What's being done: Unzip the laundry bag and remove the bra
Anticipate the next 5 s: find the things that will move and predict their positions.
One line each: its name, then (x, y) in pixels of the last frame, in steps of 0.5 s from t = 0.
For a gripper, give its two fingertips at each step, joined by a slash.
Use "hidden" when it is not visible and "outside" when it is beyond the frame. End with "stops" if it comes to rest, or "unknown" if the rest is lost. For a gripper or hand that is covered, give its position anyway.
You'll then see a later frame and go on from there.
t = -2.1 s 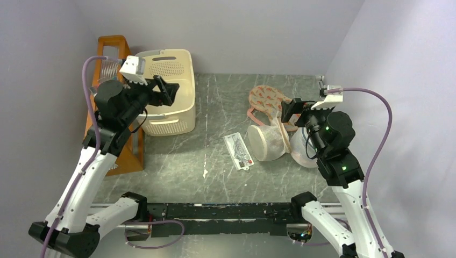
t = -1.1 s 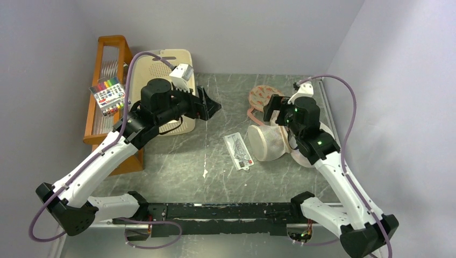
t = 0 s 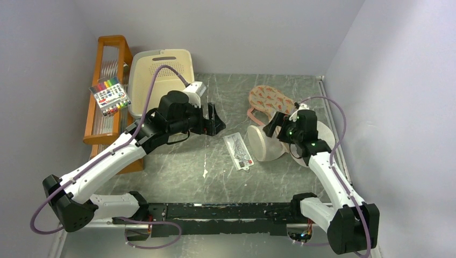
white mesh laundry bag with beige trim: (269, 141) (237, 150) (230, 154) (231, 155) (232, 158) (232, 158) (224, 152) (205, 144) (211, 164) stops
robot's left gripper: (208, 122)/(225, 126) (208, 122)/(225, 125) (210, 139)/(227, 139) (205, 166)/(220, 162) (211, 162)/(225, 156) (217, 157)/(222, 154) (216, 142)/(216, 142) (207, 138)/(207, 138) (215, 157)/(216, 157) (208, 157)/(214, 160) (209, 161)/(212, 161)
robot's right gripper: (264, 128)/(280, 133) (227, 139)/(237, 139) (239, 135)/(255, 133) (239, 149)/(243, 148) (242, 159)/(243, 158) (243, 158)/(245, 158) (238, 156)/(241, 155) (230, 148)/(241, 144) (224, 154)/(230, 150) (225, 156)/(226, 155) (225, 155)/(226, 155)

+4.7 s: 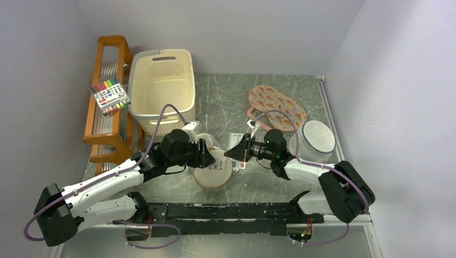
white mesh laundry bag with beige trim: (212, 163) (212, 164) (212, 165) (204, 157) (208, 155) (209, 155) (211, 156) (212, 158) stops
robot's left gripper: (207, 159)/(215, 161) (210, 160)/(210, 160) (212, 161)/(212, 161) (206, 131)/(216, 138) (195, 141)/(212, 144) (216, 142)/(232, 149) (216, 151)/(224, 156) (211, 150)/(211, 150) (215, 152)/(215, 152) stops
robot's right gripper: (225, 153)/(225, 153) (223, 157)/(227, 155) (221, 163)/(225, 157) (212, 168)/(214, 165) (213, 163)/(219, 159) (256, 136)/(269, 138) (256, 140)/(270, 141) (239, 147)/(248, 143) (226, 147)/(228, 143) (221, 151)/(222, 149) (222, 150)/(222, 149)

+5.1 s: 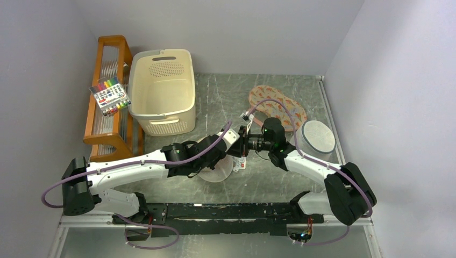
white mesh laundry bag with beige trim: (214, 160) (214, 160) (216, 161) (216, 163) (216, 163) (216, 164) (216, 167) (216, 169) (215, 169) (215, 168) (210, 168)
red bra: hidden hidden hidden hidden hidden (217, 156) (217, 160) (213, 161) (212, 163) (216, 167) (211, 165)
robot's left gripper: (217, 153)/(217, 153) (217, 153)/(217, 153) (217, 153)/(217, 153) (210, 150)/(221, 158) (215, 148)/(223, 151) (218, 150)/(218, 150) (210, 148)/(210, 148) (207, 148)/(215, 152) (213, 147)/(214, 147) (208, 141)/(208, 141) (199, 143)/(207, 146)
robot's right gripper: (222, 151)/(223, 149) (223, 150)/(224, 149) (232, 141)/(232, 141) (227, 144)/(227, 143) (226, 145)/(226, 145) (227, 144)/(228, 144) (231, 140)/(231, 140) (226, 143)/(226, 143) (223, 146)/(223, 145) (227, 139)/(227, 139) (225, 139)/(225, 139)

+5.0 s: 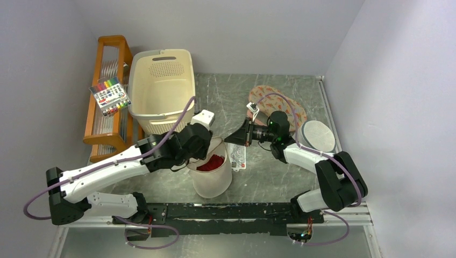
white mesh laundry bag with beige trim: (210, 168) (209, 172) (213, 166) (217, 161) (217, 162) (218, 161) (219, 161) (220, 162) (220, 162) (217, 160) (216, 162)
red bra: (211, 165) (209, 169) (214, 167) (223, 165) (224, 164) (225, 163) (225, 162) (224, 163) (223, 164) (224, 160) (225, 160)
robot's left gripper: (199, 143)/(208, 146) (207, 142)/(214, 145) (208, 139)/(208, 139) (199, 139)/(206, 142) (206, 140)/(215, 144) (207, 139)/(207, 139) (210, 141)/(210, 141) (216, 144)/(216, 144) (217, 144)/(217, 144) (201, 137)/(201, 137) (194, 138)/(194, 138)
robot's right gripper: (225, 139)/(225, 139) (219, 143)/(219, 143) (221, 138)/(221, 138) (225, 135)/(225, 135) (223, 139)/(223, 139) (222, 139)/(222, 139) (218, 142)/(218, 142) (214, 144)/(214, 144) (210, 147)/(210, 146) (226, 140)/(233, 136) (234, 147)/(245, 142)

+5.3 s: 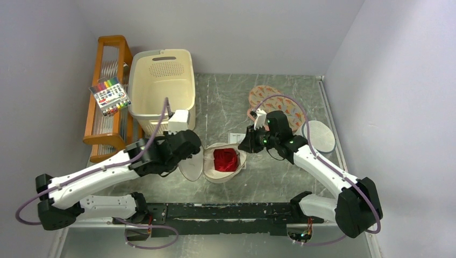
red bra: (225, 160) (226, 160) (226, 160) (227, 161) (226, 161) (221, 158) (211, 145) (204, 124) (190, 95) (172, 65) (169, 81)
robot's left gripper: (185, 143)/(187, 144) (177, 145)/(194, 147) (223, 151)/(234, 153) (231, 159)/(240, 161) (233, 159)/(233, 159) (220, 154)/(220, 154) (212, 132)/(212, 132) (196, 108)/(196, 108) (191, 67)/(191, 67) (165, 18)/(165, 18) (167, 59)/(167, 59)

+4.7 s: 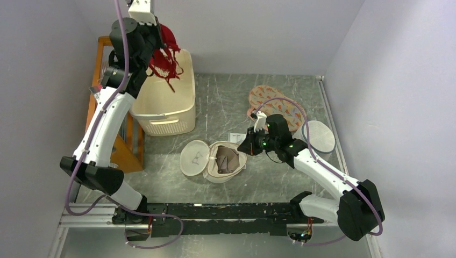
red bra: (165, 53) (171, 97) (170, 103) stops
robot's left gripper: (161, 25)/(161, 25) (162, 72)/(173, 71) (180, 96)/(198, 96) (222, 160)/(235, 166) (231, 161)/(236, 161) (234, 158)/(239, 158) (233, 157)/(240, 158) (231, 155)/(231, 155) (230, 154)/(232, 154) (234, 159)/(238, 159) (233, 157)/(240, 159)

